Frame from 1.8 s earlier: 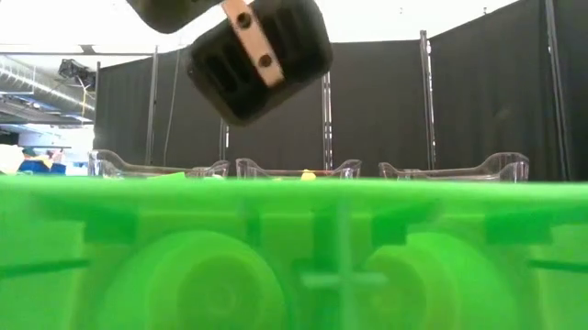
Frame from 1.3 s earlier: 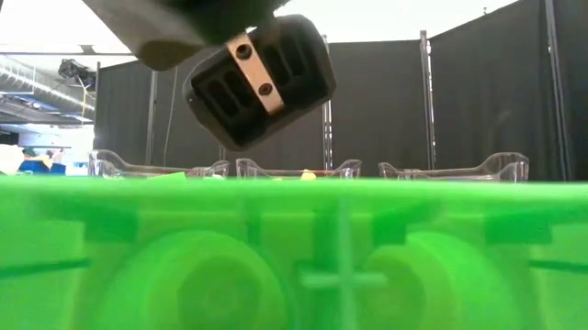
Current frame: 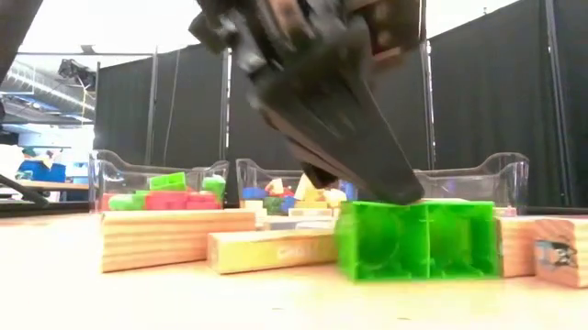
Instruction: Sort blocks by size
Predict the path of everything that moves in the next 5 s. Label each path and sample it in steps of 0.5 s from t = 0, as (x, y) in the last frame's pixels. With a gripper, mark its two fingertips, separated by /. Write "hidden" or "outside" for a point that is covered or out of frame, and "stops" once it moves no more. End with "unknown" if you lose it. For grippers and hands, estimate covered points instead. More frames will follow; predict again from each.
large green plastic brick: (418, 240) (371, 216) (345, 214) stops
wooden block with grey label: hidden hidden (393, 210) (393, 210) (385, 193) (378, 172) (388, 183) (398, 194) (402, 199) stops
robot's left gripper: (381, 231)/(381, 231) (372, 201)/(372, 201) (278, 34)/(278, 34) outside (184, 3)/(184, 3) outside outside outside stops
robot's right gripper: outside outside (408, 48)/(402, 50) (400, 173)/(371, 164) (409, 234)/(392, 229) (367, 146)/(367, 145) (399, 157)/(407, 155) (330, 106)/(333, 107) (312, 158)/(312, 158) (300, 181)/(300, 181) (299, 200)/(299, 200)

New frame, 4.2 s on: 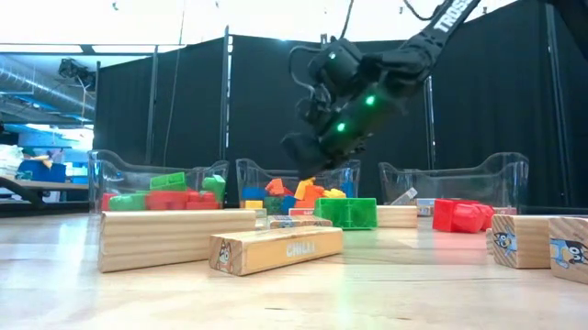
wooden block with red label: (310, 214) (310, 214) (310, 214) (310, 214) (305, 215) (298, 216) (293, 217) (293, 217) (309, 163) (375, 158) (450, 201)
robot's right gripper: (300, 174)/(300, 174) (297, 199)/(297, 199) (296, 194)/(296, 194) (304, 203)/(304, 203) (291, 210)/(291, 210) (276, 170)/(280, 174) (297, 191)/(297, 191) (305, 223)/(301, 222) (291, 181)/(293, 182) (414, 123)/(420, 121) (436, 144)/(454, 140)

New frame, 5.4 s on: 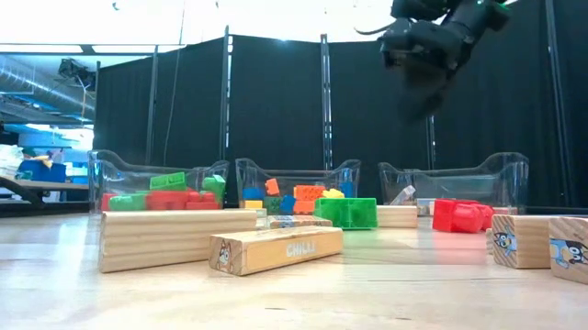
wooden block with blue label: (391, 216) (389, 217) (381, 218) (380, 218) (379, 217) (358, 191) (422, 142) (464, 188) (476, 202) stops
wooden block with yellow label: hidden hidden hidden hidden hidden (386, 217) (386, 217) (386, 217) (386, 217) (386, 217) (372, 192)
robot's right gripper: (389, 115)/(394, 130) (402, 215)/(399, 215) (387, 197)/(388, 197) (370, 132)/(369, 134) (370, 220)/(365, 217) (365, 222)/(364, 221) (415, 130)/(418, 129) (445, 160)/(460, 154) (362, 129)/(376, 139) (357, 205)/(369, 202) (376, 224)/(382, 222)

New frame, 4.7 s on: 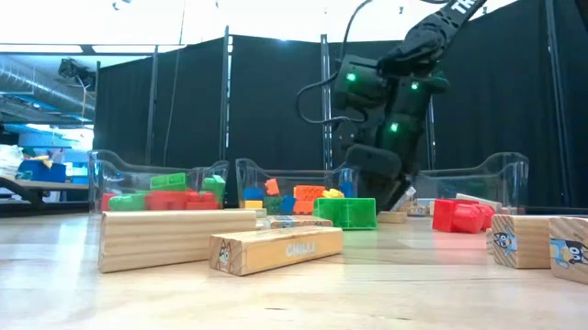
wooden block with yellow label: (386, 217) (362, 176) (411, 124) (448, 178) hidden hidden hidden hidden hidden hidden hidden
wooden block with pale green label: (246, 214) (246, 214) (246, 214) (246, 214) (246, 214) (246, 214) (246, 214) (251, 210) (258, 210) stops
robot's right gripper: (364, 221)/(376, 218) (360, 191)/(365, 191) (405, 124)/(412, 123) (410, 149)/(430, 148) (289, 108)/(296, 115) (217, 140)/(226, 145) (225, 186)/(226, 186) (240, 203)/(240, 203) (284, 219)/(284, 219) (277, 157)/(271, 157) (248, 201)/(240, 191)

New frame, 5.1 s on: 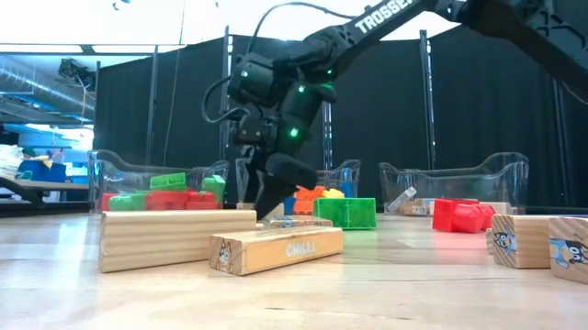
large green plastic brick: (345, 214) (345, 214) (345, 214) (345, 214) (345, 214) (345, 214) (325, 190) (275, 131) (232, 102) (199, 120) (199, 152)
wooden block with pale green label: (260, 211) (315, 156) (376, 118) (451, 152) (463, 195) stops
robot's left gripper: (133, 4)/(133, 4) (133, 4)/(133, 4) (132, 5)/(132, 5) (132, 5)/(133, 5) (132, 6)/(133, 5) (134, 22)/(134, 22) (135, 25)/(135, 25) (135, 25)/(135, 25) (135, 25)/(136, 25) (139, 21)/(139, 20) (139, 20)/(139, 20)
robot's right gripper: (251, 215)/(243, 205) (261, 204)/(260, 201) (364, 117)/(365, 117) (434, 151)/(441, 147) (369, 98)/(370, 113) (348, 161)/(331, 167) (349, 239)/(339, 237) (296, 167)/(296, 169) (231, 98)/(241, 101) (188, 120)/(200, 123) (197, 116)/(224, 123)

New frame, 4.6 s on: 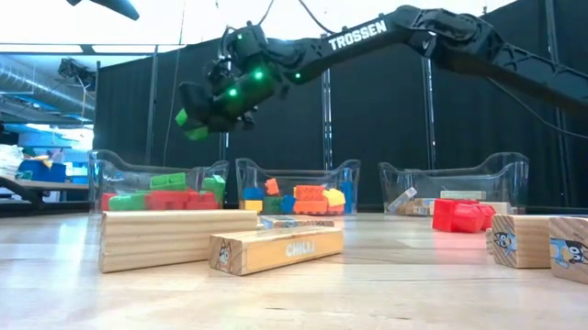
large green plastic brick: (193, 124) (201, 159) (206, 180) (206, 180) (206, 180) (206, 180) (206, 180) (206, 180) (206, 180) (206, 180) hidden
large red plastic brick: (462, 215) (462, 215) (462, 215) (462, 215) (462, 215) (401, 185) (250, 109) (196, 133) (200, 170) (205, 200) (207, 200)
robot's right gripper: (187, 122)/(199, 126) (204, 100)/(227, 108) (373, 41)/(361, 65) (489, 143)/(437, 152) (488, 239)/(439, 234) (438, 222)/(415, 218) (240, 105)/(247, 105) (179, 112)/(191, 116) (181, 105)/(207, 113) (194, 48)/(203, 61) (183, 168)/(194, 181)

